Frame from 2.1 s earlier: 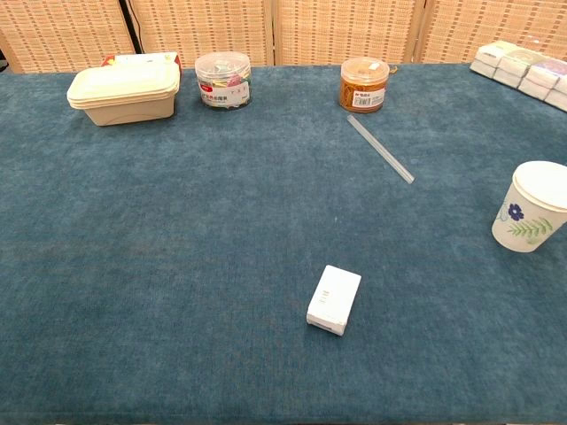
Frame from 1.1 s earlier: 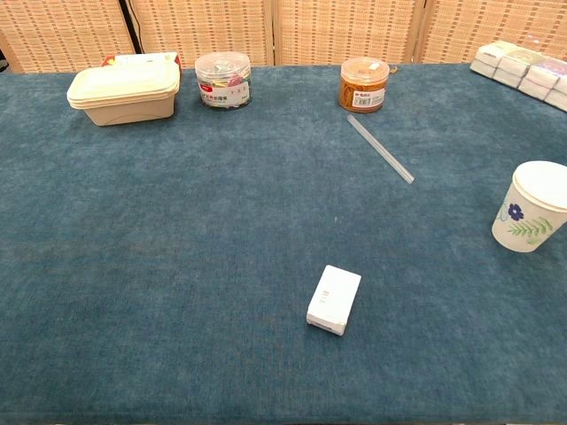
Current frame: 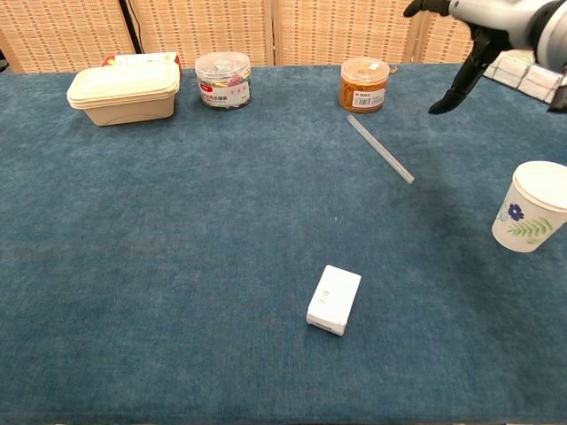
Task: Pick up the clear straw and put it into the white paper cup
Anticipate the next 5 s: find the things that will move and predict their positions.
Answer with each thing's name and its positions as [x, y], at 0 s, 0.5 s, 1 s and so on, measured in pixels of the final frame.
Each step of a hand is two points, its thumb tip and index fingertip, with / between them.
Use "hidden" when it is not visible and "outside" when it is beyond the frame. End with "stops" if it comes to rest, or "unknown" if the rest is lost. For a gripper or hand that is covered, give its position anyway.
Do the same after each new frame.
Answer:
five-fingered robot hand: [431, 111]/[406, 14] [406, 165]/[378, 83] [400, 162]/[379, 83] [384, 165]/[366, 84] [394, 177]/[372, 98] [426, 176]/[401, 99] [455, 135]/[429, 55] [401, 121]/[402, 74] [379, 132]/[385, 101] [365, 136]/[374, 108] [372, 144]/[384, 112]

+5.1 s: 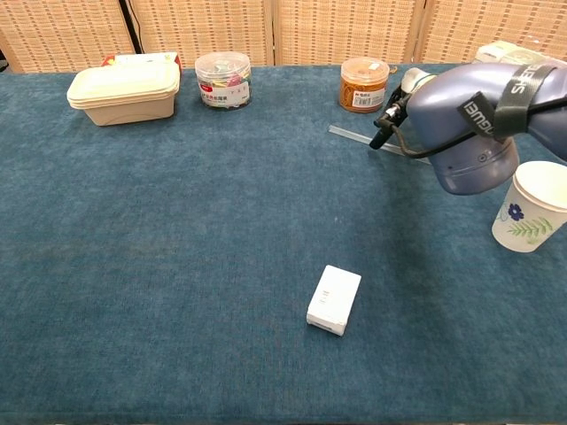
clear plastic straw: [385, 146] [385, 146] [386, 145] [389, 143] [387, 140] [373, 121] [394, 64] [444, 34] [499, 12] [528, 40] [555, 66]
five-fingered robot hand: [373, 146]/[386, 113] [372, 148]/[387, 123] [374, 146]/[388, 129] [377, 147]/[389, 133] [379, 145]/[387, 133] [367, 125]/[375, 114] [390, 64]/[391, 56] [442, 28]/[440, 24] [500, 0]/[496, 0] [532, 33]/[520, 25] [558, 55]/[551, 46]

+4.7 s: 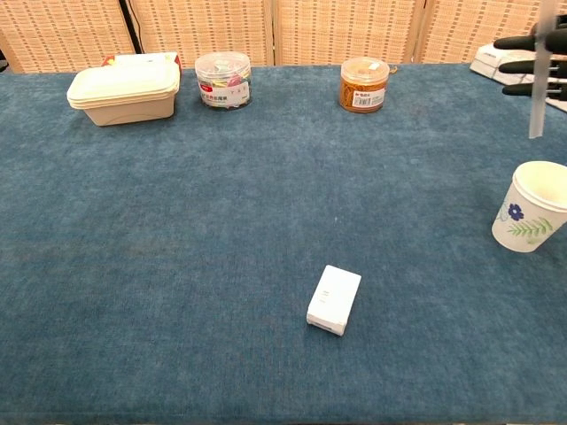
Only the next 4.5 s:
clear plastic straw: [544, 47] [562, 78] [565, 83] [556, 90] [552, 103] [547, 127] [540, 186] stops
five-fingered robot hand: [548, 42]/[535, 33] [564, 64]/[562, 54] [565, 79]/[559, 68] [560, 100]/[542, 85] [555, 117]/[536, 98] [556, 126]/[533, 107] [565, 131]/[519, 112] outside outside outside

